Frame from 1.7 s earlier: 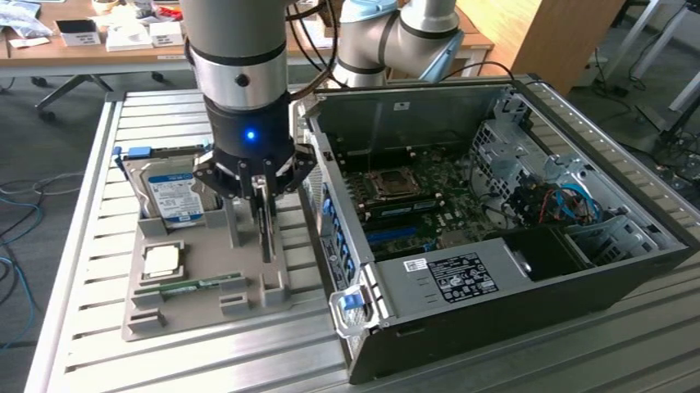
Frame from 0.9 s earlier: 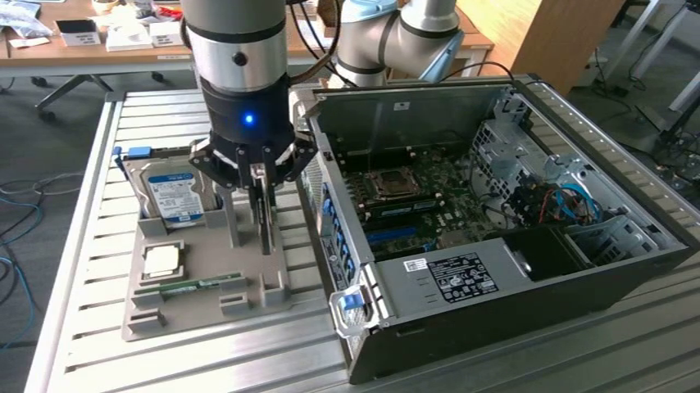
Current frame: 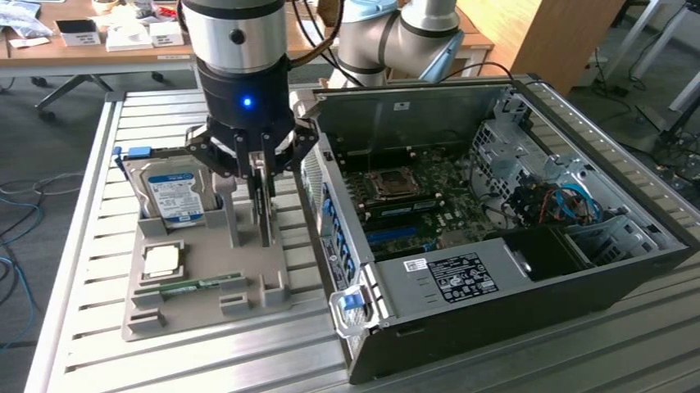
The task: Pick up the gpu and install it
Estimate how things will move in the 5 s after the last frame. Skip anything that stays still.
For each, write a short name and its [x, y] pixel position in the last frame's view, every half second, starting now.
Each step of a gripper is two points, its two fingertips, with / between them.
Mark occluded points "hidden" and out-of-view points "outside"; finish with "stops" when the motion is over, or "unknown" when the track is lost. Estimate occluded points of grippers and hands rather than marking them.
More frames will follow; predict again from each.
graphics card: [261, 198] [261, 192] [260, 189] [260, 188] [260, 187] [260, 187] [260, 182] [260, 176] [259, 170] [259, 164] [258, 160]
gripper: [269, 193]/[255, 194] [269, 187]/[254, 189] [269, 185]/[254, 187] [269, 185]/[254, 187] [269, 185]/[254, 187] [269, 184]/[254, 186] [268, 179]/[253, 181] [268, 174]/[253, 176] [267, 169]/[252, 170] [267, 162]/[251, 163] [266, 157]/[251, 159]

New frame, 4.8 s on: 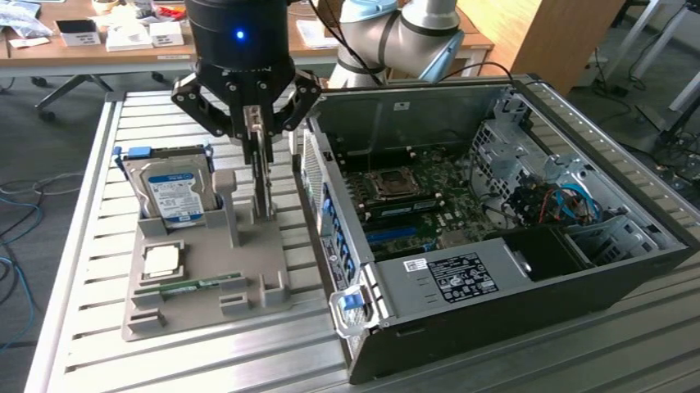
graphics card: [258, 160] [258, 159] [258, 156] [257, 152] [257, 145] [256, 138] [256, 132] stops
gripper: [267, 158]/[251, 160] [266, 157]/[251, 159] [266, 157]/[250, 158] [266, 151]/[250, 152] [265, 143]/[249, 145] [265, 136]/[248, 137] [264, 131]/[247, 133] stops

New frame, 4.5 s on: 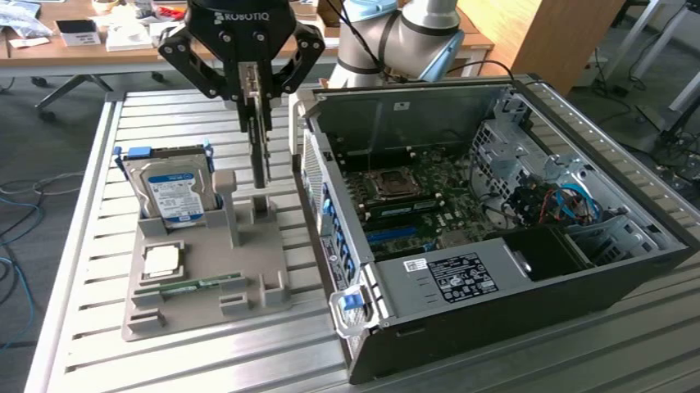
graphics card: [255, 128] [259, 128] [263, 128] [268, 127] [271, 127] [273, 127] [275, 127] [277, 127] [279, 127] stops
gripper: [265, 128]/[248, 129] [267, 128]/[250, 129] [272, 127]/[255, 128] [276, 127]/[259, 128] [278, 127]/[261, 128] [281, 126]/[264, 128] [282, 126]/[265, 127] [283, 126]/[267, 127] [285, 125]/[268, 127] stops

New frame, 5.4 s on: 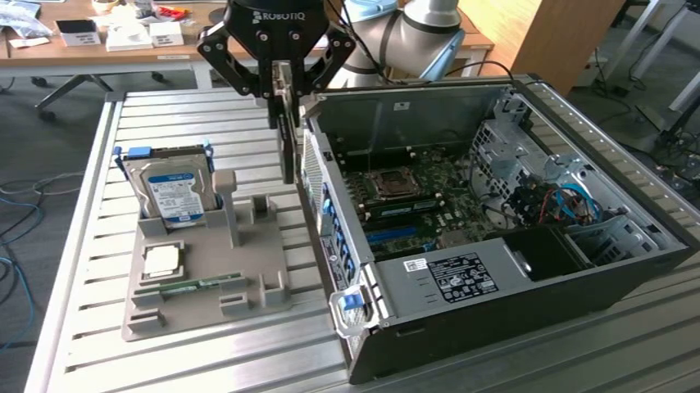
graphics card: [287, 126] [289, 126] [291, 126] [293, 126] [296, 126] [298, 126] [300, 125] [302, 124] [305, 124] [309, 124] [313, 124]
gripper: [292, 125]/[275, 126] [293, 125]/[277, 126] [295, 124]/[279, 126] [297, 124]/[281, 125] [299, 124]/[283, 125] [302, 124]/[286, 125] [304, 124]/[288, 125] [306, 123]/[290, 124] [309, 123]/[293, 124] [313, 123]/[297, 124] [317, 122]/[301, 123]

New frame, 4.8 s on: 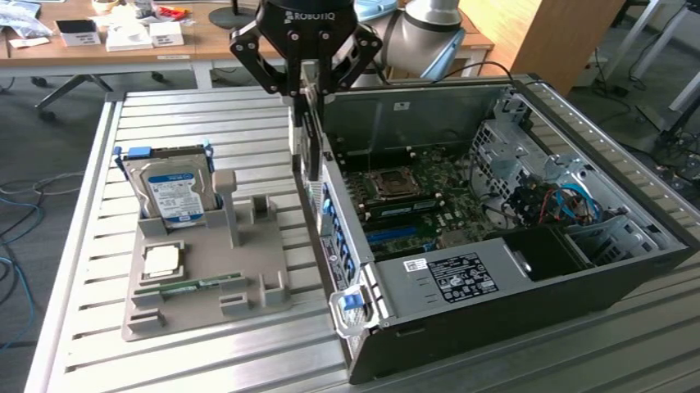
graphics card: [312, 124] [316, 124] [320, 124] [324, 123] [328, 123] [334, 123] [339, 123] [344, 123] [349, 122] [355, 122] [357, 122]
gripper: [315, 123]/[299, 124] [319, 122]/[303, 123] [323, 122]/[307, 123] [327, 121]/[312, 122] [332, 121]/[316, 122] [336, 120]/[321, 121] [341, 120]/[325, 121] [346, 120]/[330, 121] [352, 119]/[337, 120] [357, 118]/[342, 119] [361, 118]/[346, 119]

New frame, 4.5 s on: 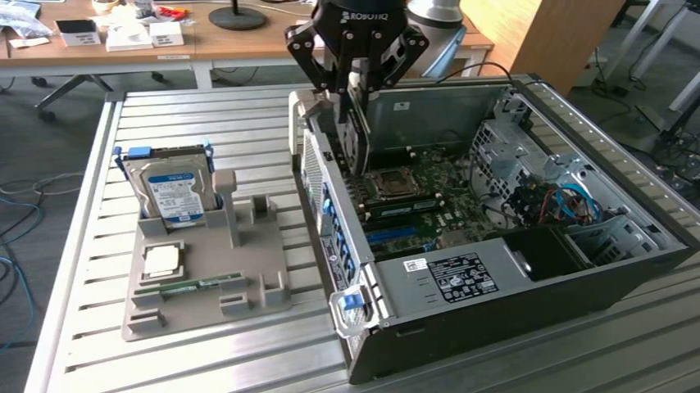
graphics card: [355, 122] [357, 122] [360, 122] [362, 121] [363, 121] [365, 121] [367, 121] [368, 121] [371, 121] [375, 120] [382, 120]
gripper: [357, 118]/[342, 119] [361, 118]/[346, 119] [361, 118]/[346, 119] [362, 118]/[348, 119] [364, 118]/[349, 119] [365, 118]/[350, 119] [367, 118]/[352, 118] [368, 117]/[353, 118] [372, 117]/[357, 118] [377, 117]/[362, 118] [383, 116]/[368, 117]

